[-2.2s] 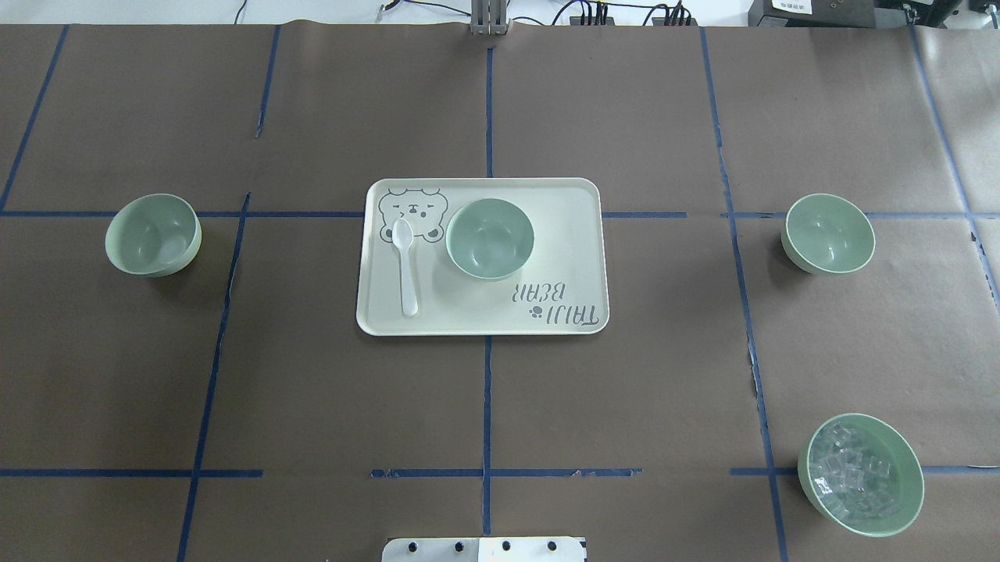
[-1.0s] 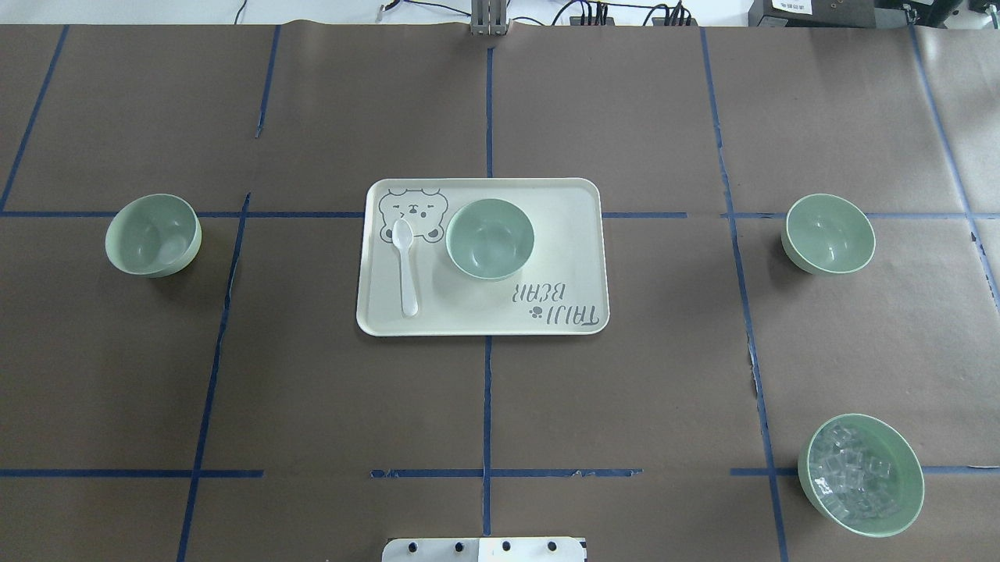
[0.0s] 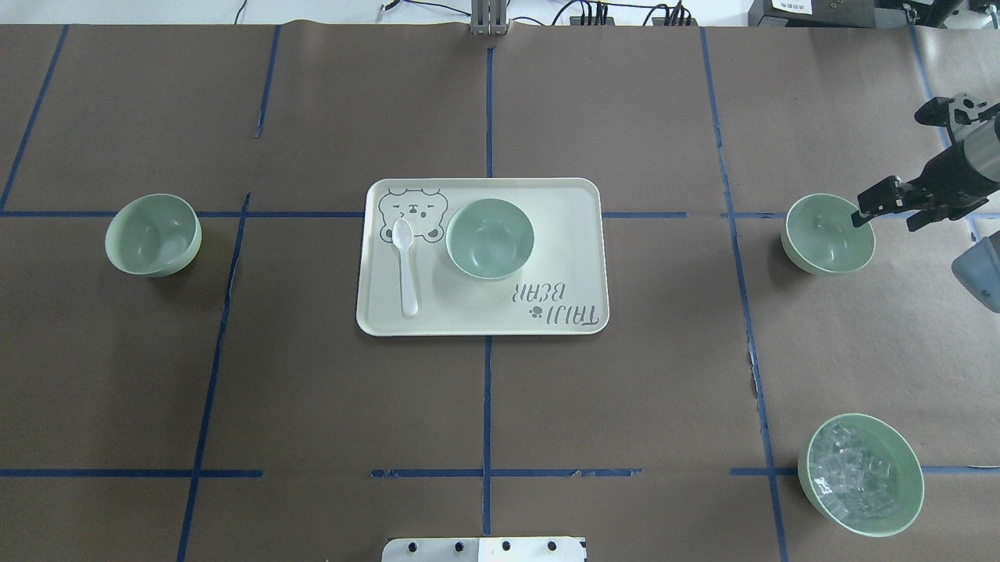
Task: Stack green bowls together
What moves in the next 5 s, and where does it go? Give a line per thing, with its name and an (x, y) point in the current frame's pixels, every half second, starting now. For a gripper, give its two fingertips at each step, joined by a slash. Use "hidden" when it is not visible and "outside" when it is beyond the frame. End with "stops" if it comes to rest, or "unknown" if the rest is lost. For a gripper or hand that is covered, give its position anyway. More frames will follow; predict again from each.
pale green bowl: (828, 234) (827, 234) (806, 223) (716, 190) (581, 207) (500, 227) (487, 223) (483, 229) stops
robot's left gripper: outside outside outside outside outside outside outside outside outside (36, 201)/(92, 207) (91, 222)/(142, 226)
robot's right gripper: (855, 222)/(907, 226) (823, 229)/(868, 233) (831, 231)/(840, 232) (751, 192)/(754, 193) (592, 220)/(595, 221) (538, 246)/(541, 247) (526, 238)/(529, 239) (521, 235)/(524, 237) (504, 234)/(533, 245) (560, 187)/(616, 213) (628, 182)/(684, 206)

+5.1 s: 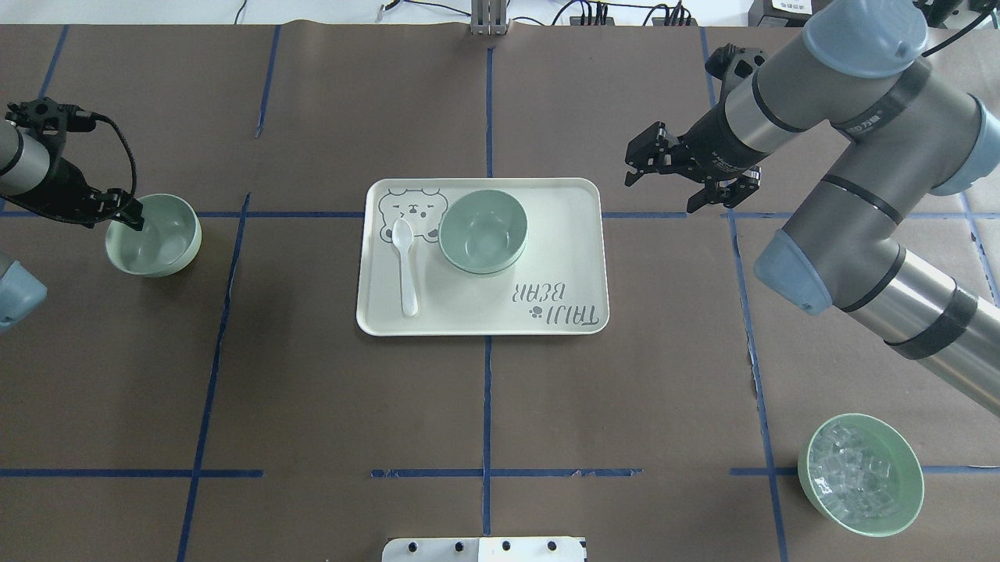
pale green bowl: (153, 236) (157, 236) (259, 203) (370, 180) (460, 214) (474, 219) stops
robot's left gripper: (94, 223)/(143, 227) (116, 235)/(141, 237) (171, 215)/(174, 215) (347, 194)/(349, 193) (420, 229)/(423, 228) (435, 228)/(438, 227) (433, 235)/(454, 230) (350, 184)/(408, 177) (130, 110)/(191, 125) outside outside
robot's right gripper: (629, 182)/(685, 206) (631, 182)/(687, 206) (637, 177)/(693, 203) (679, 170)/(734, 196) (694, 171)/(750, 195) (696, 172)/(752, 196) (696, 173)/(751, 197) (712, 165)/(767, 190) (865, 144)/(924, 154) outside outside

